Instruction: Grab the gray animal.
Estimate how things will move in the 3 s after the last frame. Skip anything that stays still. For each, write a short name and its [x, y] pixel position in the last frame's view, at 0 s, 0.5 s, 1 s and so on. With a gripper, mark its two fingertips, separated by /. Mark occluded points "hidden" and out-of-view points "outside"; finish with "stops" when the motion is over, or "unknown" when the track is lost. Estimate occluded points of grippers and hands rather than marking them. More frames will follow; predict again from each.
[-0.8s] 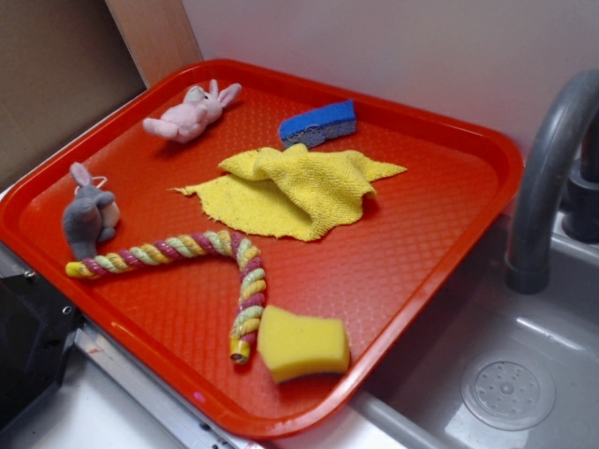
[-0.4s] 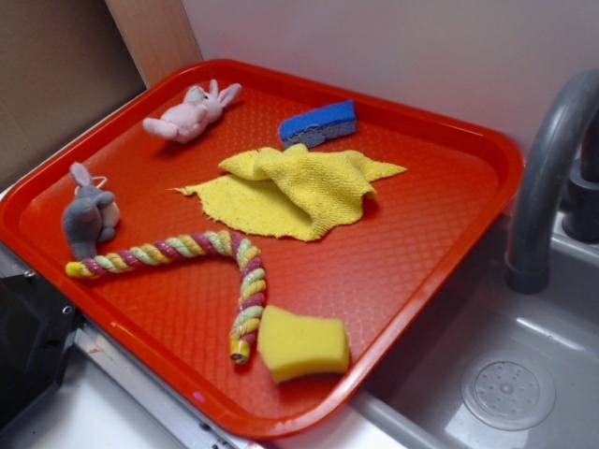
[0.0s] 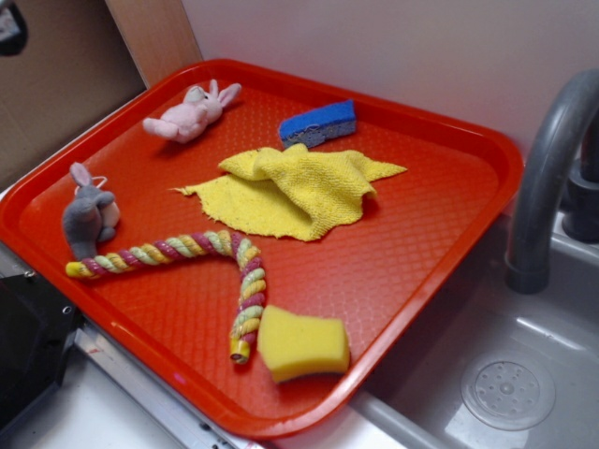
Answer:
gray plush rabbit: [90, 214] [89, 215] [84, 221] [80, 226] [84, 231] [61, 224] [66, 99]
robot's right gripper: outside/[6, 37] outside/[73, 95] [34, 157]/[107, 146] [42, 217]/[113, 215] [52, 249]/[117, 246] [45, 248]/[104, 248] [56, 105]/[113, 103]

